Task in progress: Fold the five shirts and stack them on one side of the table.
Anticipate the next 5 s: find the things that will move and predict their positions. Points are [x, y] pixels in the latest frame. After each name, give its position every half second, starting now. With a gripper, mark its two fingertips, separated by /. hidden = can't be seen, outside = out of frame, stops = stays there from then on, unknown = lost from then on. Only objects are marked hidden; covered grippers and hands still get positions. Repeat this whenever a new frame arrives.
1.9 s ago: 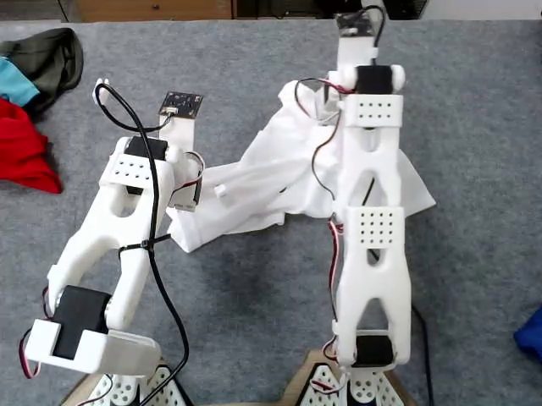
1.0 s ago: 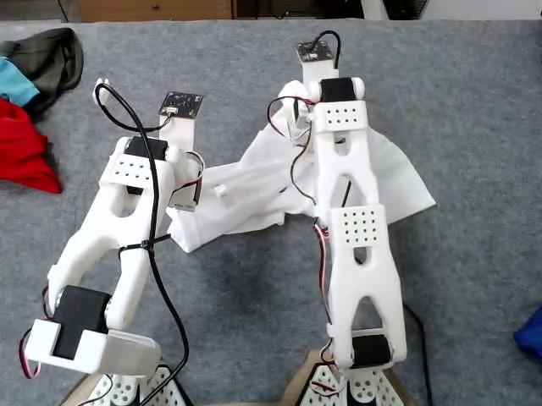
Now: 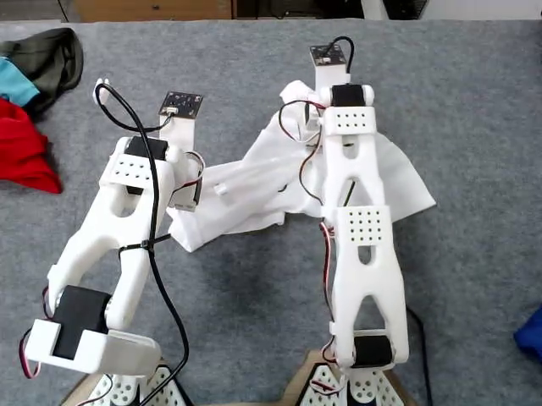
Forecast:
white printed T-shirt: [305, 173] [307, 166] [307, 161] [300, 161] [293, 161] [286, 161] [280, 156] [274, 148] [269, 153] [275, 234] [273, 259]
left gripper: [180, 203]/[185, 204] [180, 203]/[185, 204] [178, 203]/[184, 204] [173, 203]/[179, 203] [167, 202]/[173, 203] [156, 192]/[162, 192] [142, 155]/[148, 154] [122, 104]/[130, 102] [72, 97]/[83, 96] [18, 182]/[27, 180] [31, 199]/[39, 197]
right gripper: [324, 124]/[329, 124] [330, 106]/[336, 106] [334, 91]/[341, 92] [334, 89]/[341, 90] [334, 87]/[341, 88] [335, 86]/[342, 88] [349, 69]/[357, 70] [383, 49]/[394, 51] [454, 60]/[467, 64] [519, 158]/[527, 163] [489, 169]/[492, 173]

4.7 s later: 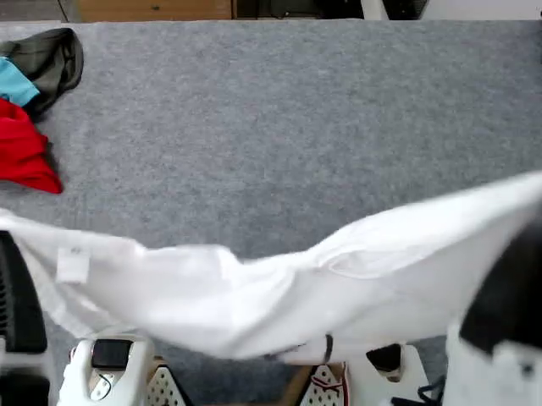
white printed T-shirt: [279, 286] [268, 241] [256, 197] [254, 174] [256, 163] [256, 174] [256, 188] [257, 202] [257, 214] [256, 218] [252, 222]
left gripper: [0, 232]/[7, 230] [52, 176]/[60, 174] [105, 121]/[113, 119] [114, 72]/[123, 70] [123, 41]/[132, 38] [124, 58]/[133, 57] [126, 101]/[135, 100] [129, 144]/[137, 142] [131, 180]/[138, 179] [130, 189]/[136, 188] [123, 196]/[130, 196]
right gripper: [539, 216]/[540, 220] [455, 138]/[460, 141] [372, 60]/[379, 62] [371, 21]/[379, 23] [382, 23]/[390, 25] [379, 56]/[386, 58] [369, 103]/[377, 104] [360, 150]/[368, 150] [351, 200]/[358, 199] [340, 257]/[348, 255] [335, 288]/[344, 286]

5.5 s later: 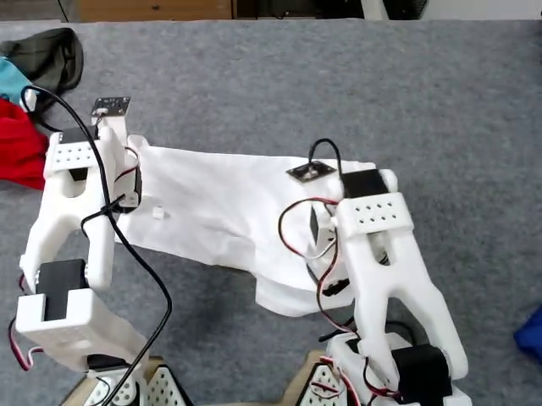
white printed T-shirt: [252, 222] [252, 222] [252, 222] [251, 218] [245, 188] [238, 143] [181, 166] [162, 171] stops
left gripper: [124, 206]/[130, 206] [128, 209]/[135, 209] [128, 208]/[135, 208] [123, 181]/[130, 181] [97, 63]/[105, 61] [68, 7]/[77, 5] [59, 3]/[68, 2] [61, 13]/[71, 11] [64, 23]/[73, 21] stops
right gripper: [327, 293]/[335, 289] [313, 299]/[322, 295] [316, 305]/[325, 301] [326, 281]/[334, 278] [374, 139]/[383, 139] [461, 23]/[473, 23] [511, 5]/[531, 6] [394, 48]/[425, 47] [236, 128]/[262, 124] [185, 157]/[208, 148] [174, 166]/[196, 156]

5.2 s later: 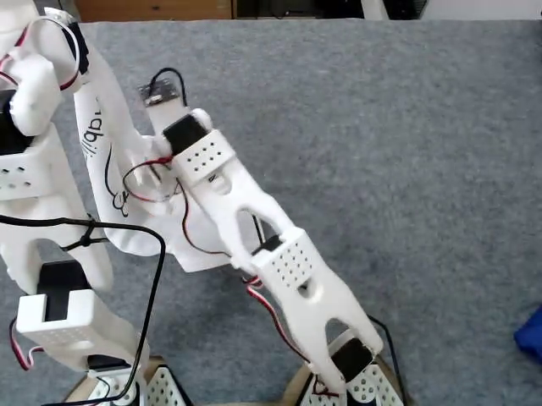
white printed T-shirt: [163, 173] [163, 172] [163, 172] [167, 166] [174, 156] [186, 137] [183, 145] [178, 152] stops
left gripper: [64, 23]/[73, 21] [64, 23]/[73, 21] [64, 23]/[73, 21] [64, 25]/[74, 23] [66, 29]/[75, 27] [66, 29]/[75, 27] [76, 43]/[85, 41] [71, 42]/[80, 40] [59, 32]/[69, 30] stops
right gripper: [169, 169]/[191, 159] [173, 166]/[187, 159] [176, 164]/[184, 160] [191, 149]/[198, 147] [215, 126]/[222, 125] [254, 103]/[264, 103] [235, 116]/[252, 115] [219, 132]/[238, 130] [219, 140]/[236, 138] [220, 141]/[231, 140] [227, 137]/[233, 137]

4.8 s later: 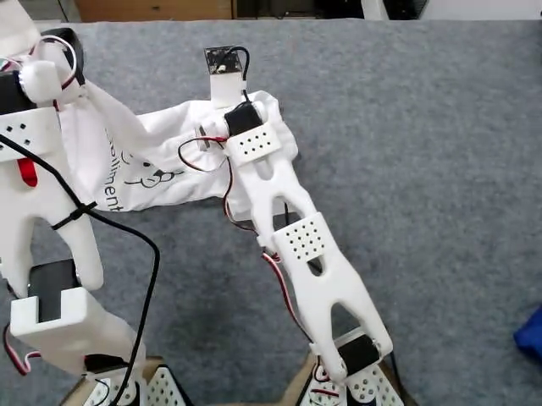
white printed T-shirt: [174, 153] [177, 152] [182, 143] [213, 120] [277, 143] [274, 158] [264, 145] [272, 128] [263, 110] stops
left gripper: [59, 32]/[69, 30] [60, 32]/[70, 30] [59, 28]/[69, 26] [47, 12]/[57, 9] [40, 13]/[53, 9] [88, 21]/[99, 17] [127, 30]/[135, 28] [131, 9]/[140, 8] [101, 1]/[110, 0] [108, 5]/[117, 4] [115, 9]/[123, 8]
right gripper: [222, 141]/[228, 140] [235, 129]/[241, 129] [255, 92]/[263, 93] [343, 2]/[353, 3] [508, 3]/[523, 2] [441, 0]/[454, 1] [361, 0]/[370, 2] [400, 0]/[410, 1] [425, 0]/[435, 1] [410, 0]/[420, 1] [394, 0]/[404, 1]

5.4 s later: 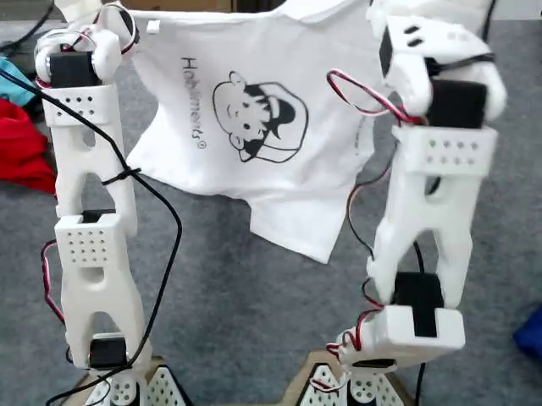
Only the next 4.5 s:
white printed T-shirt: [263, 115] [259, 120] [261, 113] [260, 130] [258, 146] [257, 159] [255, 162] [253, 165] stops
left gripper: [120, 13]/[129, 11] [124, 15]/[132, 14] [124, 11]/[133, 9] [131, 44]/[139, 43] [138, 77]/[145, 76] [144, 108]/[151, 106] [144, 117]/[151, 116] [136, 122]/[142, 121] [126, 132]/[133, 131] [128, 145]/[135, 144]
right gripper: [382, 0]/[391, 1] [367, 1]/[375, 3] [368, 0]/[377, 1] [362, 37]/[370, 38] [356, 74]/[364, 75] [347, 112]/[354, 113] [332, 157]/[339, 156] [335, 190]/[343, 189] [335, 212]/[343, 211] [334, 225]/[342, 223]

